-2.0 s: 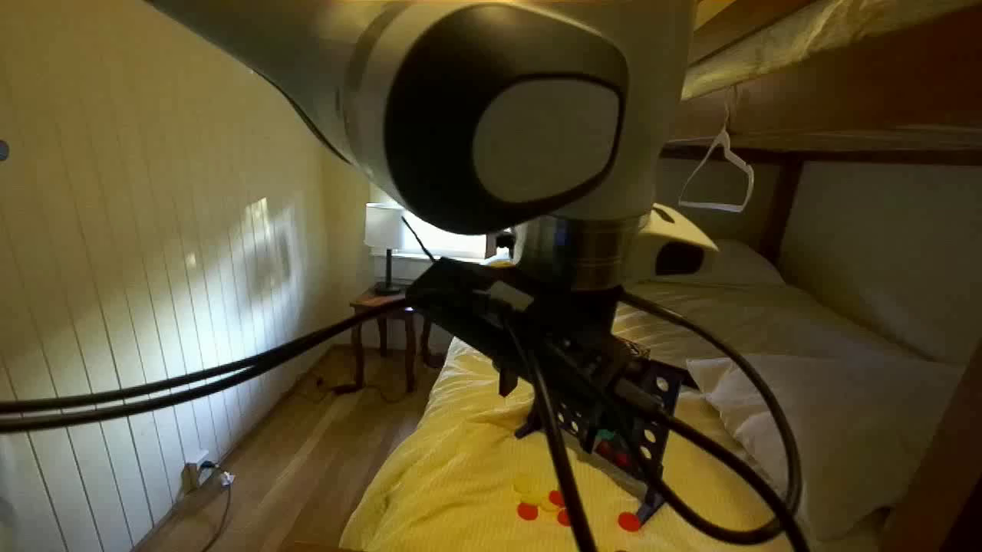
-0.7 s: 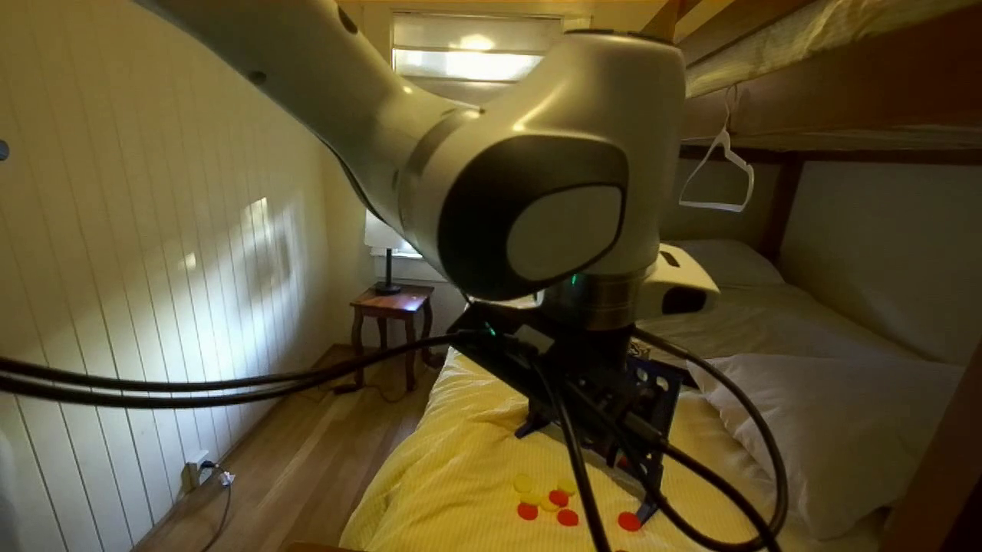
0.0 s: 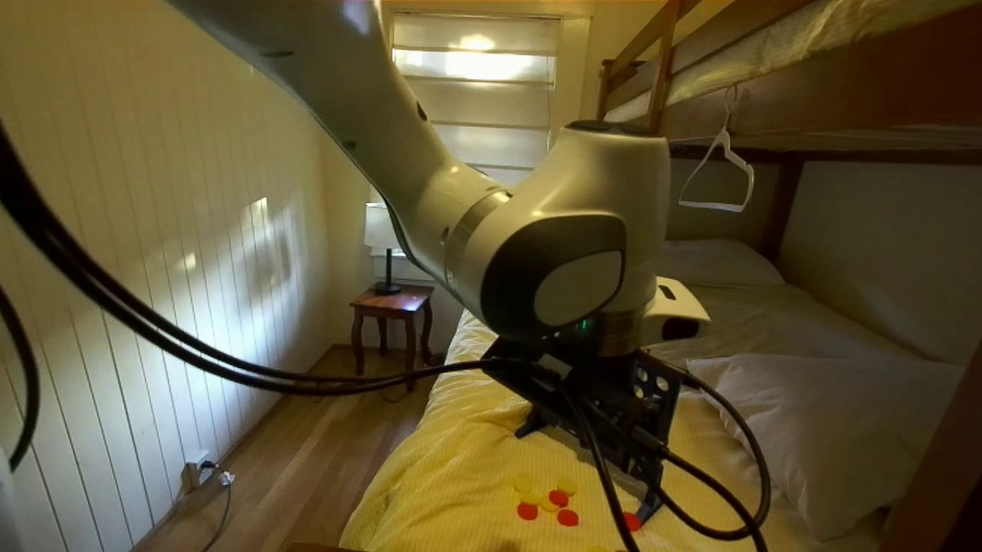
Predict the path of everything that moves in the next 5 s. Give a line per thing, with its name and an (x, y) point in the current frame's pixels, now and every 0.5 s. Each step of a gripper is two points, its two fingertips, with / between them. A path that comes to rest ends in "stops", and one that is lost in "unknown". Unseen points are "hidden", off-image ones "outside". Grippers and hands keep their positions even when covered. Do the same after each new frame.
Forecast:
gripper: (627, 464)/(561, 424) (633, 468)/(567, 428) (633, 471)/(568, 431) (638, 486)/(577, 445) (655, 502)/(595, 462) (675, 521)/(615, 487) (684, 536)/(624, 504) (675, 539)/(618, 509) (660, 535)/(607, 504) stops

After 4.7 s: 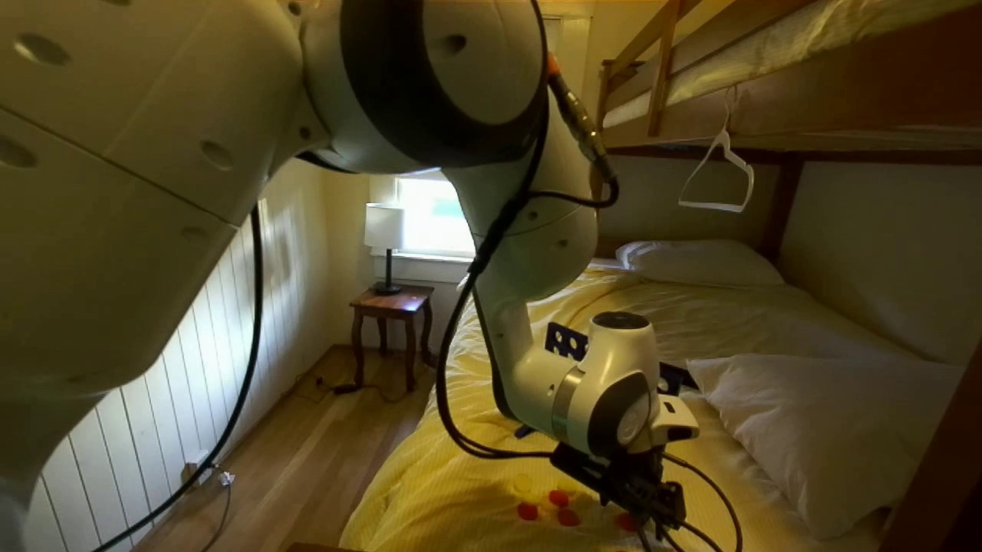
gripper: (659, 533)/(608, 503) (656, 529)/(605, 498) (646, 525)/(613, 505) (641, 525)/(616, 510) (639, 523)/(620, 512) (641, 522)/(622, 511) (652, 513)/(633, 502) (678, 506)/(657, 494) (677, 468)/(655, 456) (661, 429)/(641, 419) (666, 404)/(646, 394)

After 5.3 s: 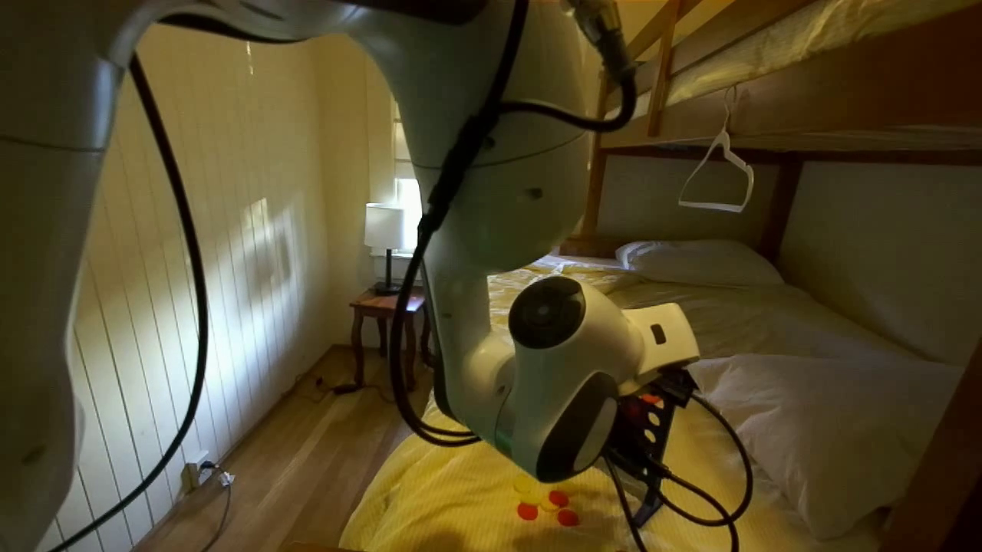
gripper: (663, 390)/(643, 380) (663, 377)/(644, 366) (667, 370)/(648, 358) (669, 357)/(650, 345) (670, 356)/(651, 344) (671, 356)/(653, 344) (679, 350)/(661, 338) stops

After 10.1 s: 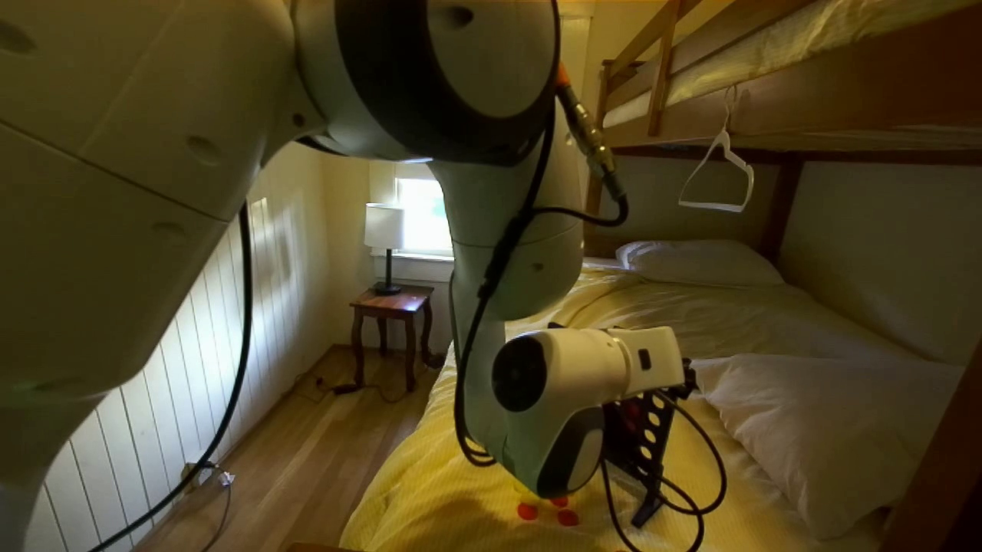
gripper: (680, 362)/(663, 350) (680, 362)/(662, 349) (680, 361)/(663, 349) (681, 360)/(663, 348) (680, 364)/(663, 351) (681, 364)/(664, 351) (682, 365)/(665, 353) (683, 368)/(666, 355) (688, 367)/(671, 353) (691, 347)/(674, 333) (644, 383)/(627, 369)

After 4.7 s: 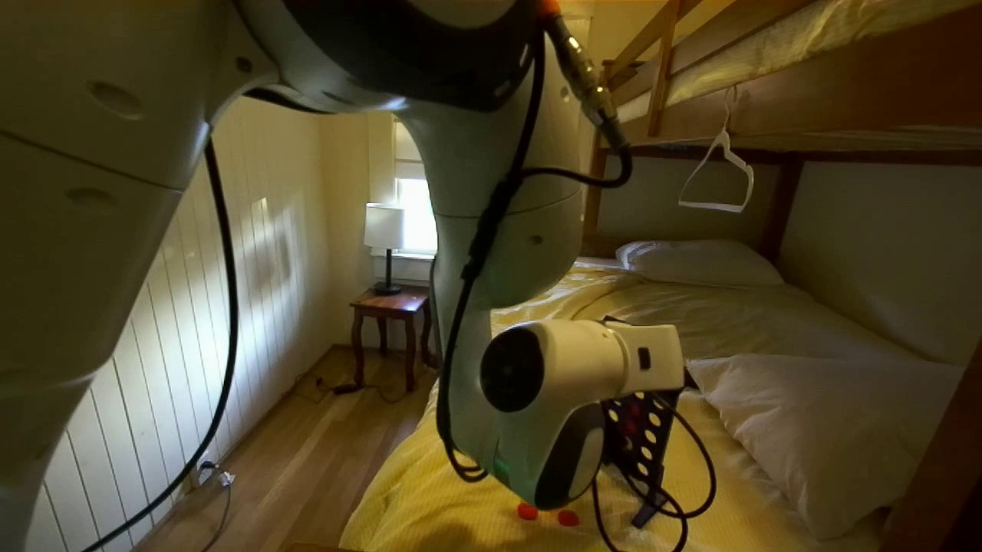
gripper: (669, 357)/(652, 343) (640, 396)/(622, 382) (619, 440)/(602, 425) (611, 475)/(595, 460) (622, 515)/(605, 499) (645, 526)/(627, 511) (650, 530)/(619, 504) (665, 541)/(615, 502) (649, 533)/(618, 510) (647, 533)/(614, 509) (639, 533)/(622, 521)

